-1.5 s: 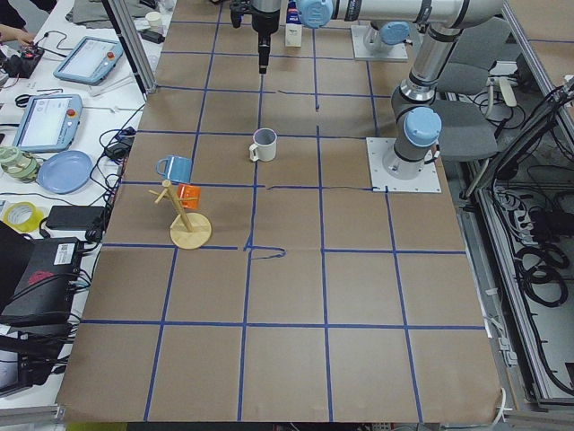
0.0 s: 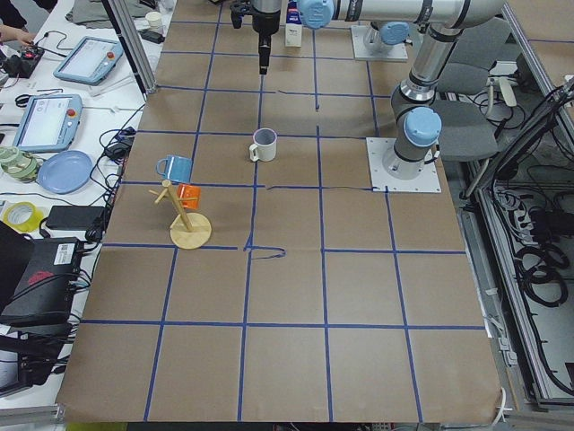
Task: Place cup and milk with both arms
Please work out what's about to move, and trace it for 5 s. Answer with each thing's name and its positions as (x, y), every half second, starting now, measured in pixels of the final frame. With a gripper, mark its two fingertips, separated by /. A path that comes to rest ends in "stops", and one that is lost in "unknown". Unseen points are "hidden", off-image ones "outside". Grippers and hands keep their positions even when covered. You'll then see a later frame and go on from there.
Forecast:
white mug: (264, 145) (264, 145) (264, 145) (264, 145) (264, 145) (264, 145) (264, 145) (264, 145) (264, 145) (264, 127) (265, 107)
robot's left gripper: (264, 76)/(263, 58) (264, 76)/(264, 58) (264, 75)/(264, 58) (264, 75)/(264, 58) (264, 82)/(263, 64) (264, 122)/(264, 103) (266, 152)/(267, 133) (267, 157)/(267, 139) (265, 156)/(265, 149) (262, 151)/(262, 150) (257, 121)/(257, 120)
robot's right gripper: outside outside outside outside outside outside (292, 1)/outside (297, 12)/(298, 2) (298, 15)/(298, 8) (295, 10)/(295, 5) (290, 6)/(290, 0)

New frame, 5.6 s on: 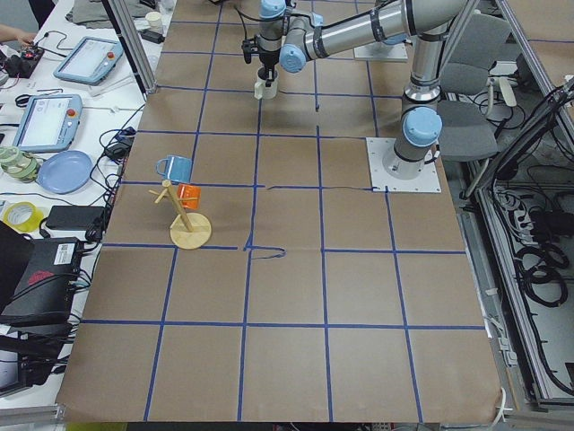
blue and white milk carton: (292, 21) (287, 27) (282, 33) (275, 41) (267, 52) (264, 62) stops
robot's left gripper: (267, 90)/(267, 89) (261, 85)/(261, 84) (259, 88)/(259, 87) (259, 91)/(259, 90) (255, 91)/(255, 80) (246, 102)/(247, 85) (244, 91)/(247, 73) (249, 80)/(252, 62) (258, 79)/(260, 61) stops
robot's right gripper: (289, 17)/(290, 11) (288, 25)/(289, 19) (287, 25)/(288, 19) (277, 25)/(278, 19) (269, 31)/(270, 25) (269, 46)/(271, 39) (268, 54)/(269, 48) (267, 57)/(269, 48) (262, 38)/(264, 26) outside outside

